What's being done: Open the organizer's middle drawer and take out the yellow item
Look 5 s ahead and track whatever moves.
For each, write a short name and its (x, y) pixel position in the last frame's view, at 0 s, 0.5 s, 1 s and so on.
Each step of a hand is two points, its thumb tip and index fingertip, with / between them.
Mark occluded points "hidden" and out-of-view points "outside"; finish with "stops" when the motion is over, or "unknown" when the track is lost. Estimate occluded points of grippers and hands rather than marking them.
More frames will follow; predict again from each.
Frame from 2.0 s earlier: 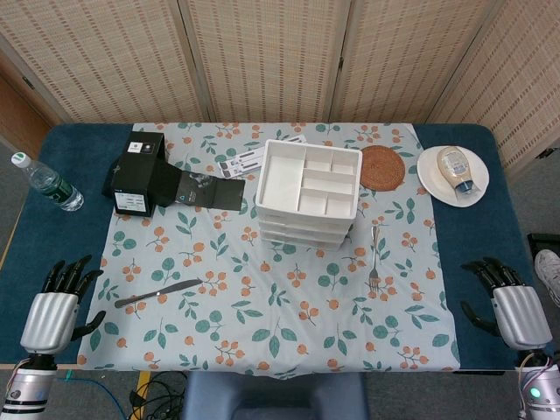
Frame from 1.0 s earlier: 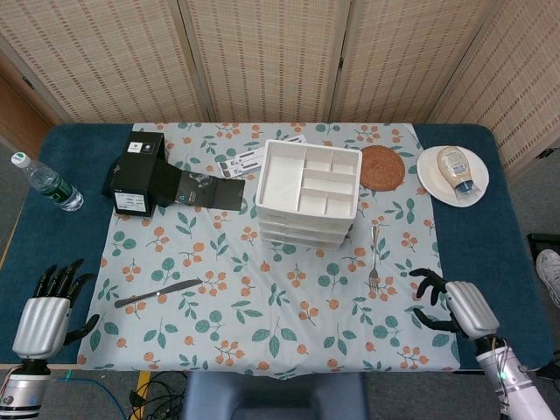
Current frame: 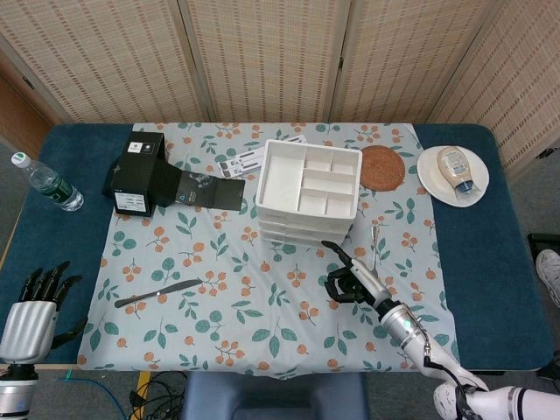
small yellow item: hidden hidden hidden hidden hidden (320, 230) (321, 236) (321, 236) (321, 236) (321, 236) (318, 243)
clear plastic middle drawer: (305, 201) (305, 201) (305, 201) (305, 202) (304, 205) (301, 216) (301, 222) (301, 222) (301, 222) (301, 222) (299, 229)
right robot hand: (326, 282)/(321, 242) (310, 266)/(308, 228) (295, 259)/(292, 223) (293, 256)/(288, 223) (291, 257)/(285, 226) (289, 272)/(280, 240) (293, 283)/(284, 249) (304, 301)/(293, 262) (330, 295)/(315, 250) (339, 282)/(326, 242) (334, 284)/(319, 252)

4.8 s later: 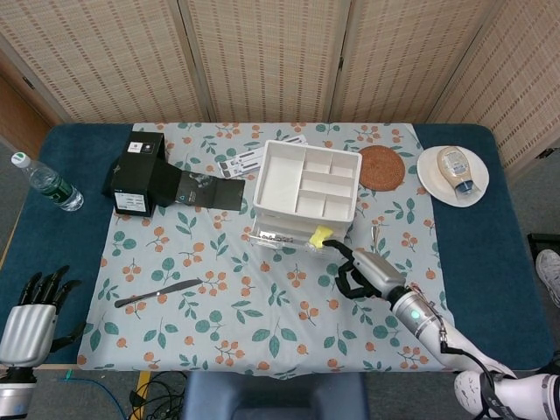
small yellow item: (321, 236) (314, 254) (315, 263) (315, 263) (315, 263) (314, 263) (313, 263) (304, 260) (295, 256) (288, 254) (283, 255)
clear plastic middle drawer: (301, 222) (297, 239) (295, 249) stops
right robot hand: (337, 279)/(323, 242) (330, 291)/(312, 267) (332, 302)/(313, 276) (345, 287)/(321, 254) (342, 272)/(316, 248) (344, 273)/(325, 261) (342, 274)/(326, 266) (331, 272)/(315, 263) (321, 270)/(303, 258) (315, 268)/(295, 253) (306, 264)/(285, 246)

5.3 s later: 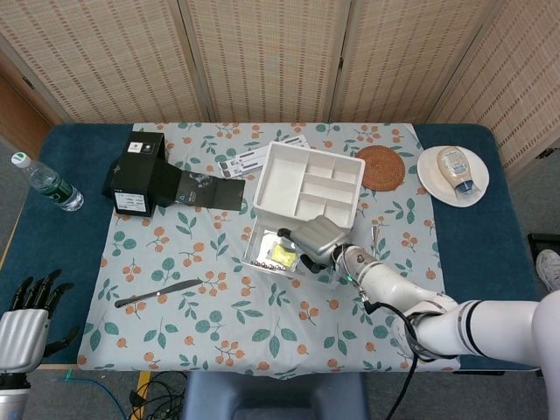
small yellow item: (283, 255) (283, 255) (283, 255) (283, 257) (283, 259) (282, 258) (287, 255) (350, 257) (375, 278) (357, 288) (322, 284)
left robot hand: (79, 326)/(74, 285) (80, 326)/(74, 284) (79, 326)/(74, 285) (78, 326)/(72, 285) (77, 326)/(72, 285) (77, 326)/(72, 285) (80, 325)/(75, 283) (89, 322)/(85, 281) (94, 321)/(92, 280) stops
right robot hand: (302, 256)/(279, 234) (303, 272)/(270, 235) (298, 269)/(270, 236) (295, 269)/(269, 239) (294, 269)/(269, 241) (293, 269)/(268, 241) (297, 264)/(277, 241) (359, 270)/(345, 243) (381, 290)/(371, 264) (366, 300)/(358, 272) (354, 296)/(348, 255)

